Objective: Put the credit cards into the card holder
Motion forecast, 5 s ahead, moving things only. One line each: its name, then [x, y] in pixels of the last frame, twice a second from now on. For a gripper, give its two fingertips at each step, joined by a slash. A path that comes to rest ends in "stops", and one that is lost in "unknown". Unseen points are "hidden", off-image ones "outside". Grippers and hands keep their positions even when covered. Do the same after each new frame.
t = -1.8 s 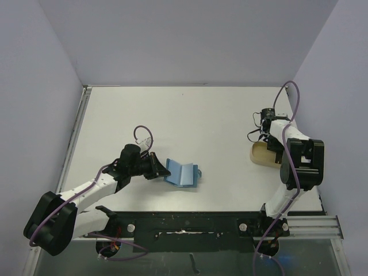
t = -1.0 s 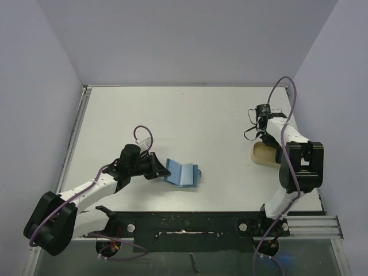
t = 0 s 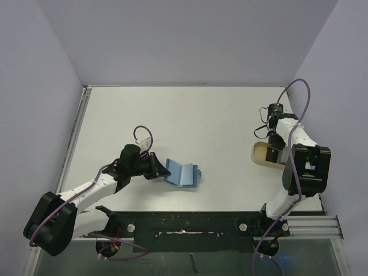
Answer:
right gripper: [277, 151]/[282, 151] [277, 151]/[282, 152] [278, 152]/[281, 152] [278, 152]/[281, 152] [280, 152]/[282, 152] [280, 151]/[283, 151] [281, 149]/[283, 150] [278, 146]/[280, 147] [263, 140]/[265, 140] [249, 133]/[251, 133] [212, 140]/[214, 141]

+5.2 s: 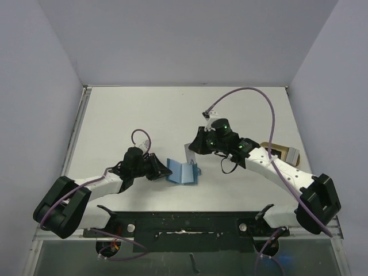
silver credit card: [190, 154] [185, 171] stops
left gripper: [172, 172]/[170, 174] [168, 174]/[165, 177] [163, 177]/[161, 178] [162, 179]/[159, 181] [162, 180]/[159, 182] [162, 180]/[159, 182] [162, 180]/[159, 182] [162, 181]/[159, 182] [163, 180]/[160, 181] stops
right gripper: [189, 147]/[190, 149] [182, 164]/[185, 165] [186, 166]/[188, 167] [185, 166]/[187, 167] [183, 166]/[185, 167] [182, 166]/[185, 167] [181, 165]/[184, 167] [181, 165]/[183, 166] [180, 165]/[183, 166] [180, 166]/[186, 168] [179, 168]/[187, 170]

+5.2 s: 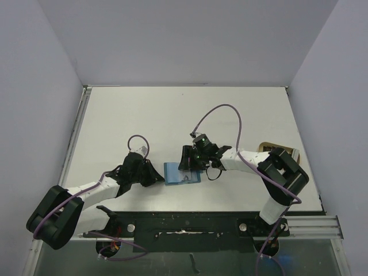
silver credit card: [185, 172] [185, 173] [183, 173] [183, 173] [182, 173] [180, 173] [180, 174] [181, 174] [181, 174] [180, 174] [177, 175]
left gripper: [164, 179]/[162, 181] [165, 180]/[163, 181] [165, 181]/[163, 182] [165, 181]/[163, 182] [165, 181]/[163, 182] [165, 180]/[162, 182] [165, 177]/[163, 179] [165, 174]/[162, 177] [163, 171]/[160, 174] [164, 173]/[162, 176] [164, 175]/[162, 177]
right gripper: [178, 168]/[187, 170] [179, 171]/[189, 172] [175, 171]/[185, 172] [175, 171]/[185, 172] [174, 170]/[184, 171] [171, 169]/[183, 171] [172, 170]/[184, 172] [173, 171]/[184, 172] [173, 171]/[184, 172] [172, 171]/[183, 172] [170, 171]/[180, 172]

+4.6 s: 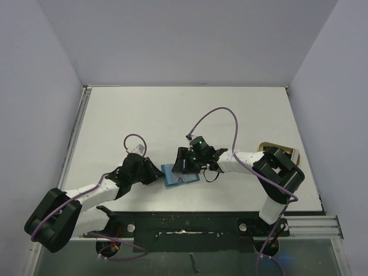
left gripper: [165, 174]/[163, 177] [164, 175]/[162, 177] [165, 175]/[163, 177] [165, 174]/[163, 177] [166, 174]/[164, 176] [168, 171]/[165, 174] [170, 167]/[167, 170] [176, 166]/[172, 169] [182, 167]/[176, 170] [184, 168]/[179, 171] [185, 169]/[179, 171]
right gripper: [172, 171]/[182, 172] [169, 171]/[180, 172] [170, 171]/[181, 172] [171, 172]/[182, 173] [172, 172]/[183, 173] [173, 171]/[184, 172] [179, 167]/[189, 167] [222, 150]/[230, 151] [259, 142]/[264, 144] [274, 150]/[279, 151] [279, 153]/[284, 154]

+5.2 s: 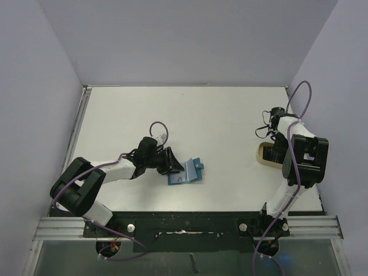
black credit card: hidden hidden hidden hidden hidden hidden hidden hidden [214, 139] [201, 142] [189, 145]
left gripper: [185, 169]/[179, 172] [185, 169]/[180, 172] [185, 169]/[180, 171] [185, 170]/[180, 172] [185, 170]/[180, 172] [185, 170]/[180, 172] [186, 168]/[180, 171] [185, 159]/[179, 162] [184, 150]/[180, 153] [185, 150]/[182, 152] [186, 149]/[184, 151]
right gripper: [280, 154]/[285, 155] [282, 154]/[286, 155] [284, 154]/[287, 155] [285, 154]/[287, 155] [286, 153]/[287, 154] [285, 151]/[287, 152] [273, 143]/[276, 143] [245, 137]/[246, 139] [218, 136]/[219, 138] [206, 139]/[208, 141] [195, 142]/[196, 144]

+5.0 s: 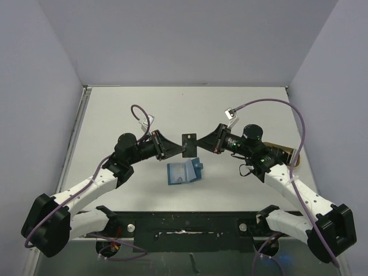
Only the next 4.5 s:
black credit card: [189, 145] [182, 148] [176, 158] [177, 163] [180, 168] [183, 172] [185, 172] stops
left gripper: [186, 149]/[184, 151] [178, 151]/[177, 153] [172, 160]/[170, 161] [174, 164]/[172, 166] [176, 168]/[174, 170] [179, 172]/[177, 174] [180, 172]/[179, 173] stops
right gripper: [195, 142]/[197, 144] [191, 146]/[196, 149] [189, 153]/[195, 156] [192, 159]/[198, 162] [196, 165]/[201, 167] [199, 170]/[204, 171] stops

